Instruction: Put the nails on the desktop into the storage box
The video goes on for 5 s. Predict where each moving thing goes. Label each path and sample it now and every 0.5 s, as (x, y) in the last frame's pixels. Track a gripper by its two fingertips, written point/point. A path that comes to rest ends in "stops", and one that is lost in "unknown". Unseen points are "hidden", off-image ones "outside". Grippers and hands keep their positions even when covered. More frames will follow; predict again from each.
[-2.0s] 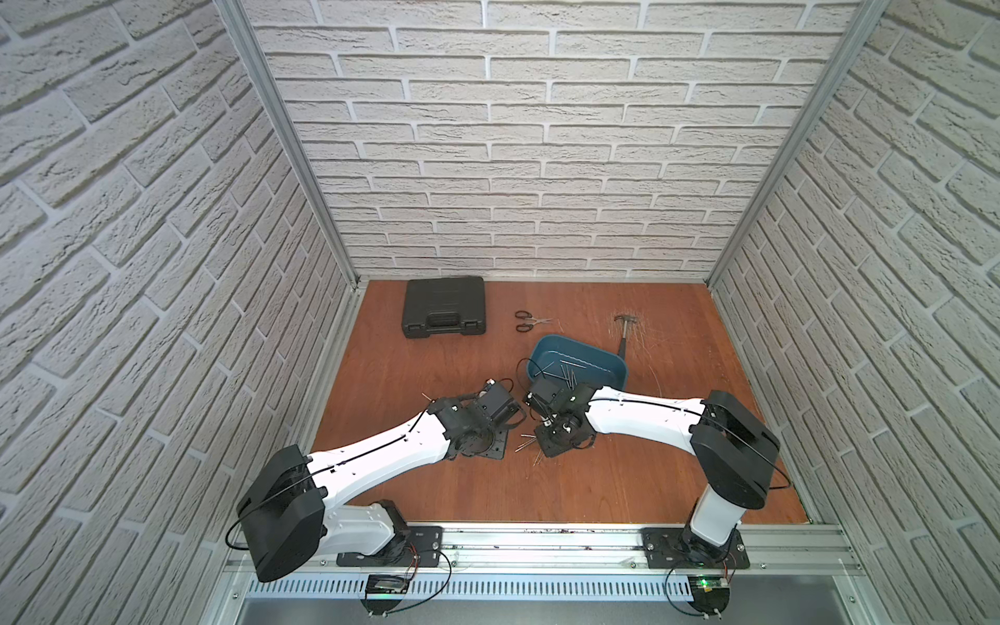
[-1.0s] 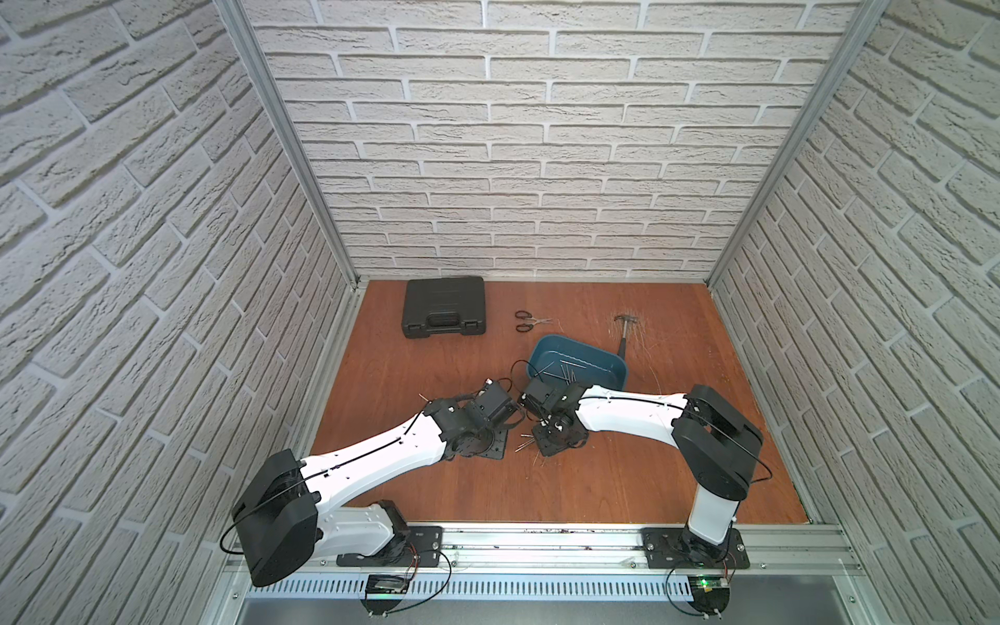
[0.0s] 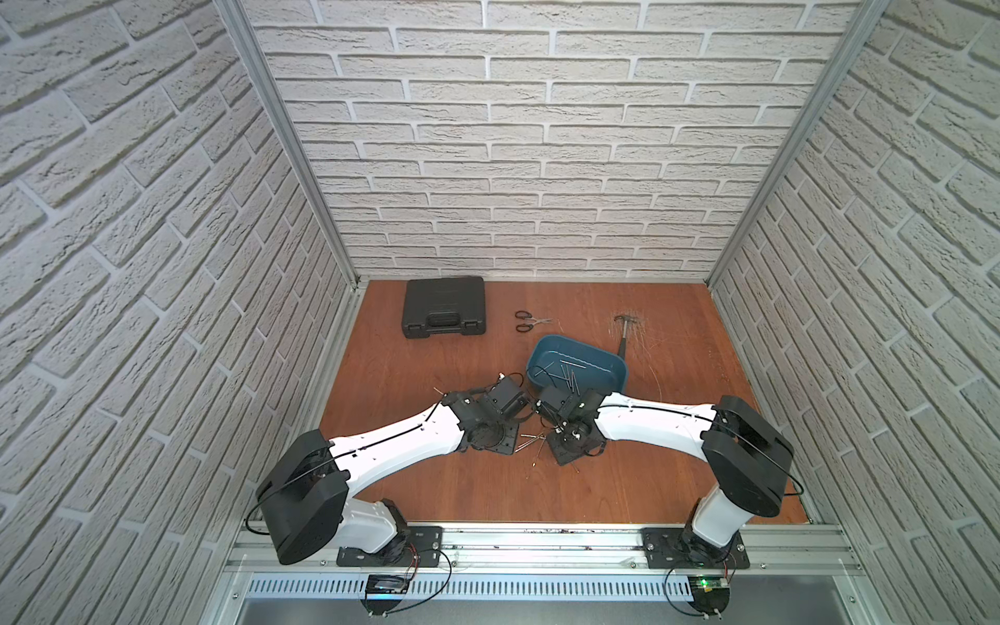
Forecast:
silver nail: (534, 459) (534, 459) (534, 459) (534, 459) (536, 458) (537, 458) hidden hidden hidden hidden (577, 383)
left gripper: (500, 450)/(509, 452) (533, 452)/(545, 455) (533, 452)/(545, 455) (533, 453)/(544, 456) (535, 453)/(541, 455) (537, 453)/(541, 455) (542, 441)/(545, 443) (550, 421)/(553, 423) (562, 386)/(565, 388) (569, 381)/(572, 383) (575, 376)/(578, 378)
right gripper: (558, 459)/(567, 455) (617, 394)/(625, 392) (619, 396)/(626, 394) (620, 398)/(628, 396) (620, 400)/(628, 398) (620, 401)/(628, 400) (620, 403)/(627, 402) (620, 406)/(628, 404) (628, 412)/(635, 410) (632, 415)/(640, 413) (637, 418)/(644, 417)

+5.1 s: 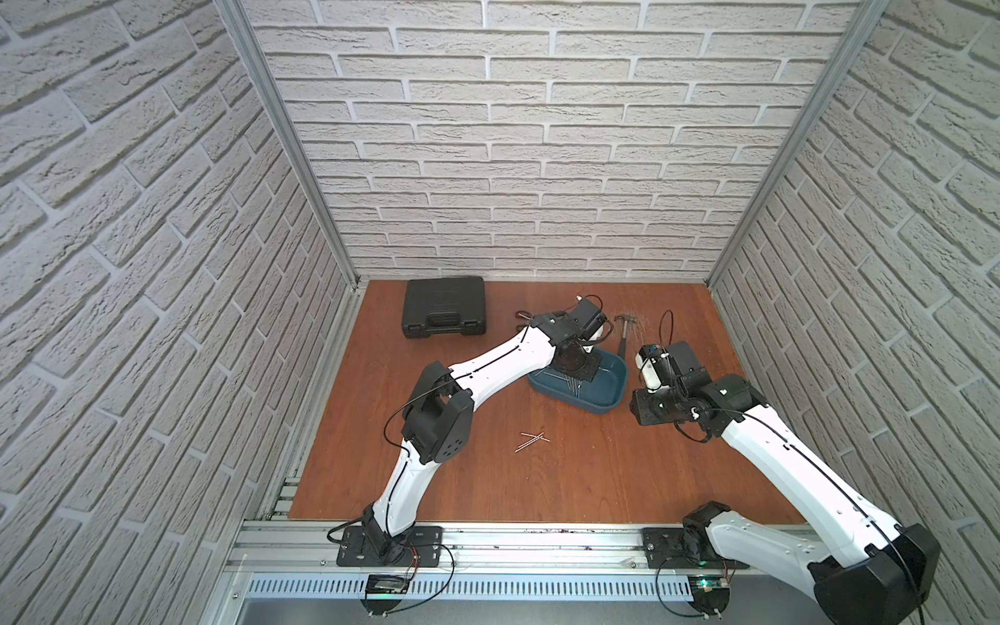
left gripper: (577, 375)/(580, 377) (572, 373)/(580, 375) (561, 370)/(571, 373) (531, 392)/(541, 395) (515, 409)/(524, 412) (507, 418)/(516, 421) (490, 440)/(500, 442) (477, 449)/(487, 449) (468, 456)/(478, 454) stops
right gripper: (637, 419)/(645, 417) (637, 419)/(645, 417) (634, 419)/(642, 417) (625, 418)/(633, 416) (616, 419)/(624, 417) (603, 419)/(610, 416) (558, 423)/(568, 421) (538, 423)/(547, 424) (527, 424)/(536, 427) (523, 427)/(532, 430) (521, 431)/(530, 435)

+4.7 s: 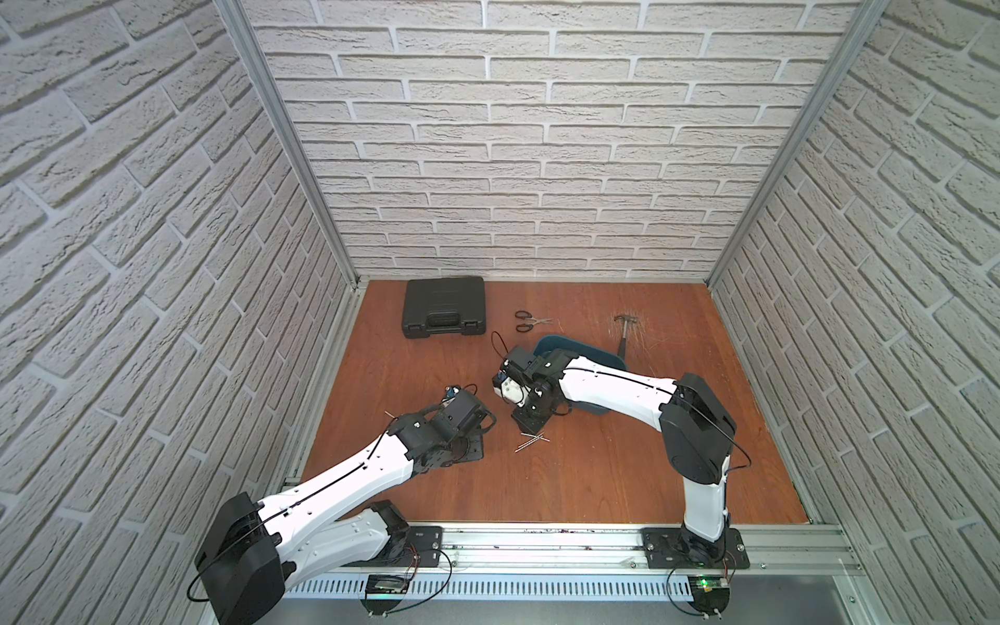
silver nail: (527, 444) (527, 444) (527, 444) (527, 444) (527, 444) (528, 442) (532, 430) (534, 423) (533, 422) (527, 427) (525, 430)

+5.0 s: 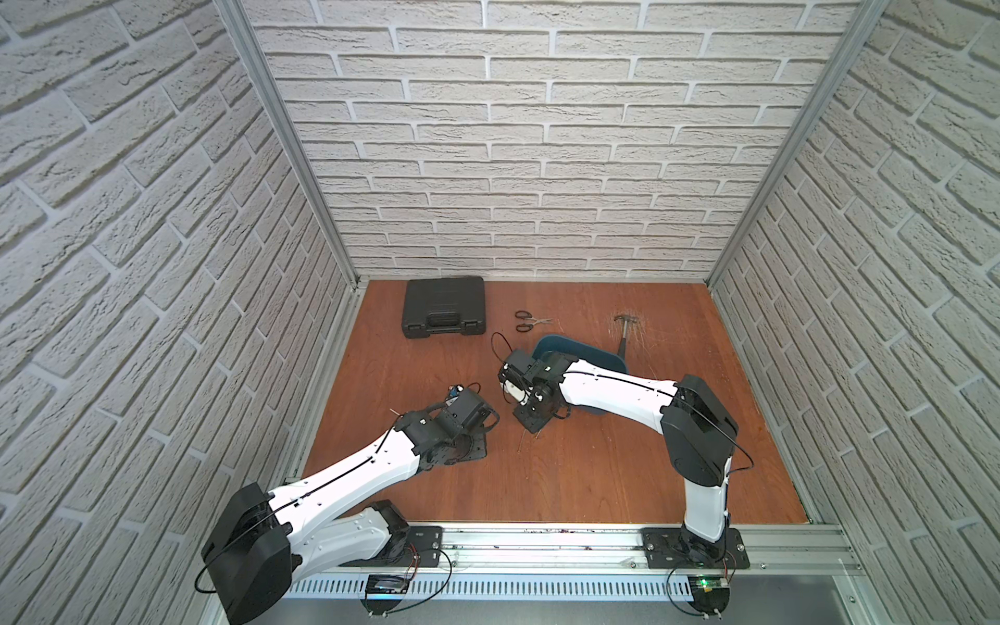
left gripper: (469, 456)/(478, 455) (494, 440)/(504, 441) (516, 435)/(525, 437) (518, 440)/(526, 442) (517, 443)/(521, 445) (511, 440)/(517, 442) (512, 438)/(521, 441) (516, 445)/(526, 449) (516, 450)/(522, 452) (520, 450)/(523, 451) (523, 431)/(526, 432)
right gripper: (528, 427)/(537, 428) (569, 423)/(578, 420) (590, 421)/(599, 418) (594, 422)/(603, 419) (594, 423)/(603, 420) (595, 419)/(604, 416) (596, 417)/(605, 414) stops

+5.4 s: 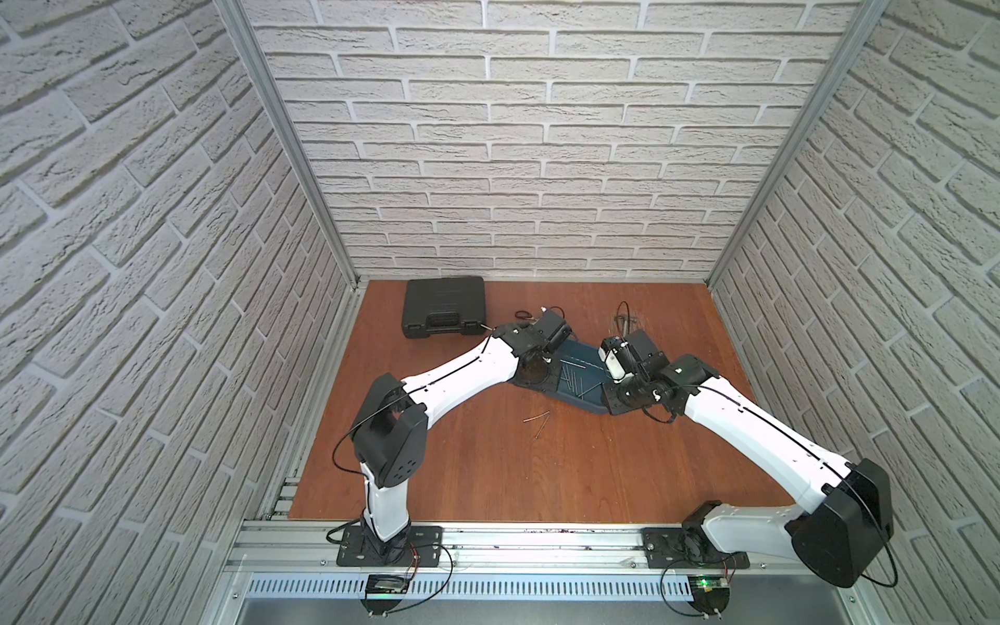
left gripper: (541, 384)/(544, 386) (547, 372)/(557, 375) (525, 379)/(534, 382) (508, 408)/(517, 411) (522, 415)/(531, 419) (523, 418)/(533, 423) (525, 423)/(530, 426) (523, 430)/(526, 433) (514, 440)/(517, 442) (510, 434)/(513, 435) (523, 408)/(526, 410)

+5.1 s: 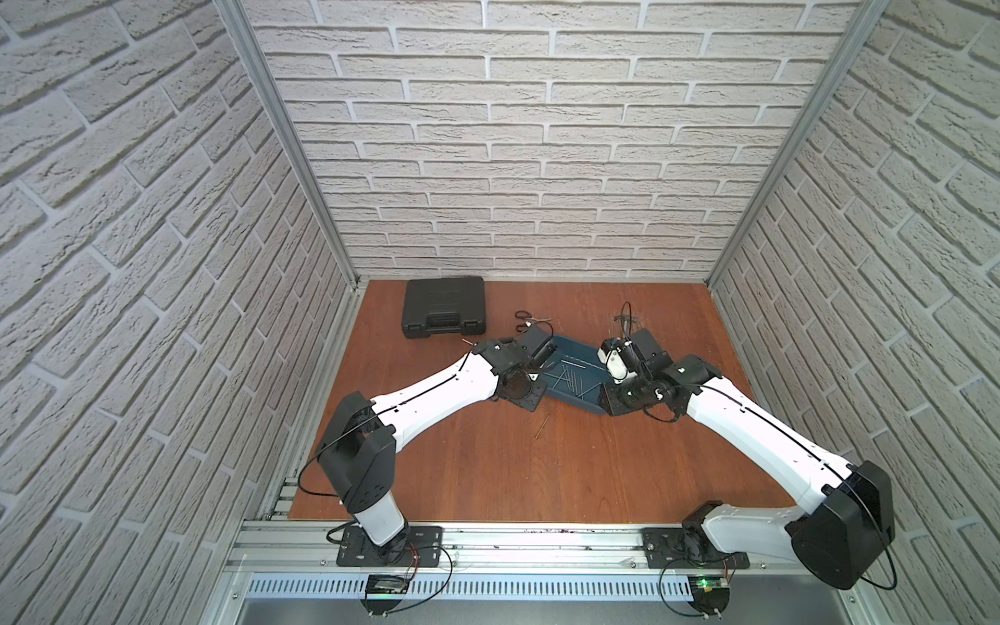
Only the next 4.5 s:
left gripper: (525, 403)/(528, 405) (550, 379)/(554, 382) (549, 367)/(558, 372) (535, 379)/(545, 384) (529, 420)/(539, 425) (536, 435)/(545, 439) (537, 437)/(545, 440) (537, 438)/(542, 440) (535, 438)/(538, 440) (531, 436)/(534, 438)

